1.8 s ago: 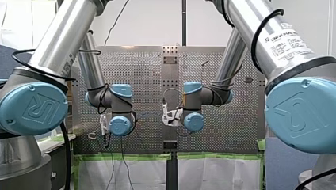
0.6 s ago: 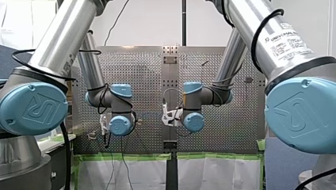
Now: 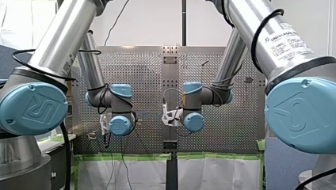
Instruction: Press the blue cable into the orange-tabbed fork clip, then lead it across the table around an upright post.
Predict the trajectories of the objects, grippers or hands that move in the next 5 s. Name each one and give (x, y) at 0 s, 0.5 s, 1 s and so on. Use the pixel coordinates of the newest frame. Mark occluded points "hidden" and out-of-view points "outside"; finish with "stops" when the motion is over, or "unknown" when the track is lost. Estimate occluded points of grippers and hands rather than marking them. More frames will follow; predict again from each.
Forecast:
robot's left gripper: (132, 116) (132, 116) (132, 116) (132, 116) (132, 116) (132, 116) (132, 116) (131, 123) (131, 123) (131, 123) (131, 116)
robot's right gripper: (180, 112) (180, 112) (180, 112) (180, 112) (180, 112) (180, 112) (179, 114) (180, 133) (181, 139) (181, 139) (175, 124)

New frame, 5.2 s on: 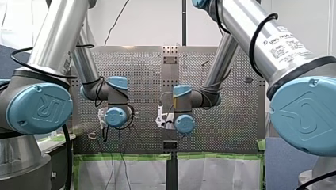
blue cable: (121, 140) (122, 142) (120, 144) (119, 146) stops
robot's left gripper: (130, 111) (128, 114) (124, 119) (124, 124) (123, 128) (122, 132) (119, 131) (117, 130) (114, 132) (115, 137) (116, 129)
robot's right gripper: (176, 118) (178, 121) (177, 118) (178, 129) (177, 130) (174, 128) (173, 134) (172, 131) (172, 134) (172, 133) (173, 131)

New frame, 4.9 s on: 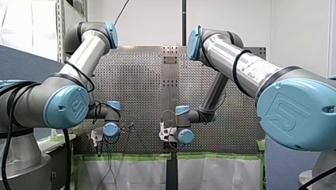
blue cable: (116, 147) (116, 147) (117, 146) (117, 146) (119, 147) (121, 146) stops
robot's left gripper: (115, 131) (117, 128) (117, 127) (117, 130) (119, 135) (120, 132) (124, 129) (125, 129) (125, 129) (126, 129) (129, 129)
robot's right gripper: (173, 131) (178, 129) (181, 129) stops

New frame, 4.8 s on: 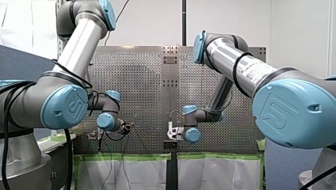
blue cable: (123, 146) (123, 146) (123, 146) (123, 146) (123, 146) (123, 146) (123, 146) (123, 146) (124, 146) (125, 144) (126, 140)
robot's left gripper: (128, 129) (129, 128) (132, 125) (135, 125) (137, 130) (140, 128) (139, 127) (137, 127) (138, 127) (141, 123) (146, 108)
robot's right gripper: (181, 131) (181, 131) (181, 132) (180, 132) (180, 132) (180, 132) (180, 132) (180, 132) (180, 133) (182, 131) (183, 117)

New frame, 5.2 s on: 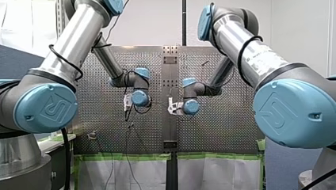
blue cable: (127, 138) (127, 133) (128, 130) (129, 127) (130, 125) (131, 123) (132, 120) (133, 119) (134, 118) stops
robot's left gripper: (149, 102) (155, 97) (157, 85) (157, 77) (158, 72) (160, 65) (163, 60) (167, 53) (171, 52) (175, 49) (177, 49)
robot's right gripper: (183, 109) (183, 93) (184, 83) (184, 75) (185, 69) (187, 62) (190, 56) (195, 50) (201, 49) (207, 51) (212, 51)

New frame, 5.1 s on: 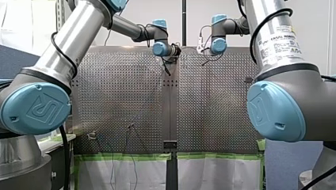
blue cable: (136, 117) (136, 117) (136, 118) (136, 119) (137, 120) (138, 119) (140, 117) (144, 113) (149, 108) (151, 105) (154, 103)
robot's left gripper: (178, 50) (182, 51) (186, 58) (188, 68) (188, 71) (185, 72) stops
robot's right gripper: (213, 51) (220, 52) (226, 54) (227, 63) (225, 75) (224, 86) (224, 93) (228, 101) (230, 108) (231, 115) (233, 128)

